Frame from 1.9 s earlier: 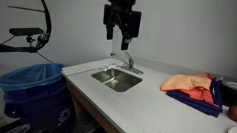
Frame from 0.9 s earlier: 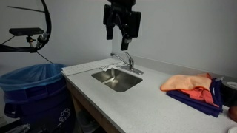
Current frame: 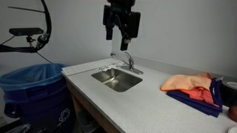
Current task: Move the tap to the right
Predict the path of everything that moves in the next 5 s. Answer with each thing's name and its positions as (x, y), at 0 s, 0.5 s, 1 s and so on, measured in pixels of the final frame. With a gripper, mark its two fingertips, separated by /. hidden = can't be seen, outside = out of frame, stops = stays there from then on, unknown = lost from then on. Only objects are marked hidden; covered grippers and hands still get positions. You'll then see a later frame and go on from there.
gripper: (123, 50)/(110, 41) (120, 53)/(107, 46) (117, 57)/(105, 51) (117, 61)/(105, 57) (117, 59)/(106, 56) (117, 58)/(106, 55) (117, 58)/(106, 55) (116, 59)/(105, 56) (113, 62)/(103, 60) (114, 58)/(105, 55) (113, 67)/(104, 65)

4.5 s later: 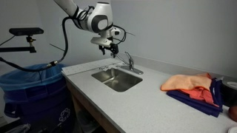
gripper: (114, 57)/(105, 55) (113, 67)/(105, 64) (113, 69)/(104, 66) (113, 69)/(104, 66) (113, 69)/(104, 66) (113, 68)/(105, 65) (116, 56)/(107, 54) (116, 51)/(107, 48) (117, 51)/(109, 49) (119, 53)/(111, 50) (119, 53)/(111, 51)

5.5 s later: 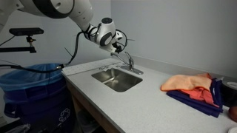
gripper: (118, 53)/(110, 50) (117, 53)/(109, 50) (116, 54)/(108, 50) (113, 59)/(106, 54) (112, 56)/(104, 52) (114, 51)/(105, 48) (117, 54)/(109, 51) (118, 55)/(110, 51) (117, 55)/(110, 51) stops

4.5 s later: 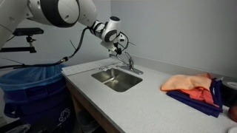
gripper: (117, 56)/(110, 51) (116, 56)/(109, 52) (114, 56)/(107, 52) (108, 62)/(100, 58) (96, 76)/(88, 71) (98, 66)/(89, 63) (108, 57)/(99, 55) (111, 52)/(103, 50) (112, 55)/(104, 53) (112, 58)/(104, 55) (111, 57)/(103, 55)

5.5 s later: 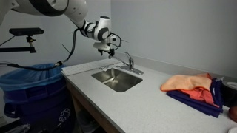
gripper: (111, 58)/(102, 55) (111, 59)/(103, 57) (112, 60)/(104, 58) (114, 61)/(106, 59) (116, 62)/(107, 60) (116, 62)/(107, 60) (116, 60)/(107, 57) (115, 52)/(106, 49) (115, 43)/(106, 41) (115, 40)/(104, 39) (113, 39)/(103, 38)

